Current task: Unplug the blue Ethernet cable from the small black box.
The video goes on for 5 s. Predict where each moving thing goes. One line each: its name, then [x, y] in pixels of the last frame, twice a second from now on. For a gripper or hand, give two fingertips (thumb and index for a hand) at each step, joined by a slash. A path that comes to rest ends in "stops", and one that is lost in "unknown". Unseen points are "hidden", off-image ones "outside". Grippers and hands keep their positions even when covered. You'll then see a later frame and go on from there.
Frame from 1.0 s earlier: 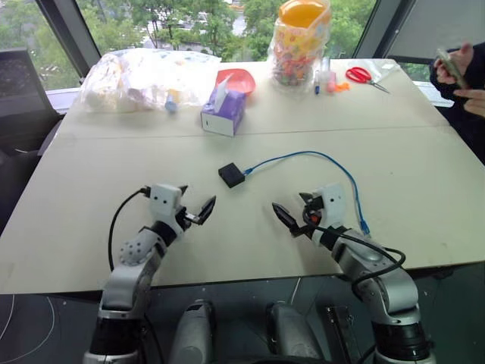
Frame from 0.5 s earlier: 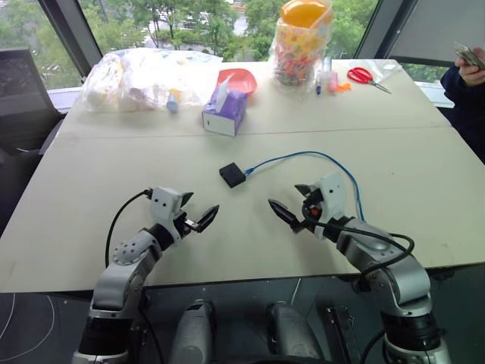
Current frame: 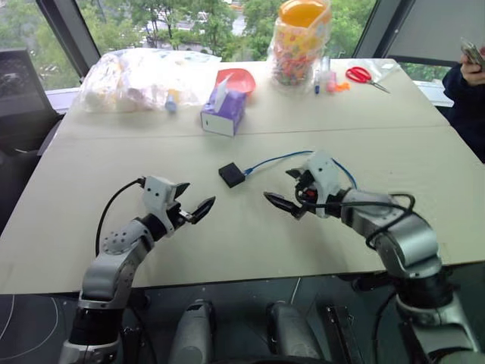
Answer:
small black box: [232, 175] [229, 175] [228, 174] [226, 174] [221, 177] [213, 179] [213, 171] [206, 174] [202, 174] stops
blue Ethernet cable: [329, 158] [329, 158] hidden hidden hidden [312, 173] hidden [312, 186] stops
smartphone: [474, 55] [470, 59] [467, 61] [466, 61] [459, 60] [460, 60] [459, 62] [463, 63] [462, 63] [465, 66] [467, 65]
left gripper: [190, 183]/[216, 196] [188, 179]/[214, 193] [174, 182]/[202, 195] [163, 185]/[193, 197] [152, 188]/[184, 201] [156, 178]/[186, 190] [188, 162]/[207, 175] [204, 163]/[210, 172] [198, 164]/[201, 171] [193, 157]/[195, 164] [191, 159]/[194, 167]
right gripper: [286, 171]/[264, 193] [249, 149]/[251, 179] [243, 167]/[251, 195] [238, 168]/[244, 189] [230, 177]/[230, 187] [225, 181]/[223, 189] [224, 170]/[225, 177] [218, 171]/[219, 181] [219, 162]/[217, 183] [221, 157]/[217, 179] [218, 167]/[214, 178]
hand on the left: [483, 48]/[463, 55] [479, 50]/[456, 60] [474, 53]/[451, 60] [473, 51]/[449, 59] [464, 50]/[441, 56] [464, 46]/[442, 55] [463, 49]/[440, 57] [464, 47]/[443, 59] [462, 47]/[443, 59] [465, 51]/[447, 61] [466, 50]/[449, 61]

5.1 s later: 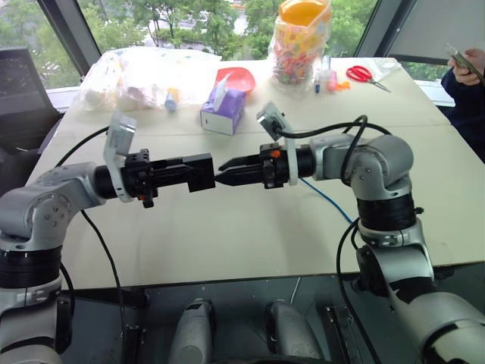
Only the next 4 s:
small black box: [199, 173] [199, 173] [200, 173] [201, 175] [201, 176] [192, 176] [191, 171] [213, 165] [220, 171]
blue Ethernet cable: [313, 188] [312, 190] [314, 190] [314, 190] [313, 191] [323, 186] [344, 179] [353, 179] [354, 176]
left gripper: [191, 160]/[194, 168] [192, 160]/[194, 168] [192, 161]/[195, 168] [193, 162]/[196, 171] [193, 163]/[197, 172] [184, 164]/[189, 173] [185, 161]/[189, 170] [210, 158]/[214, 167] [214, 163]/[228, 175]
right gripper: [217, 169]/[214, 178] [223, 172]/[217, 186] [233, 172]/[222, 190] [226, 176]/[220, 186] [221, 178]/[219, 184] [234, 166]/[232, 171] [262, 145]/[260, 148] [287, 139]/[277, 143] [304, 139]/[278, 146]

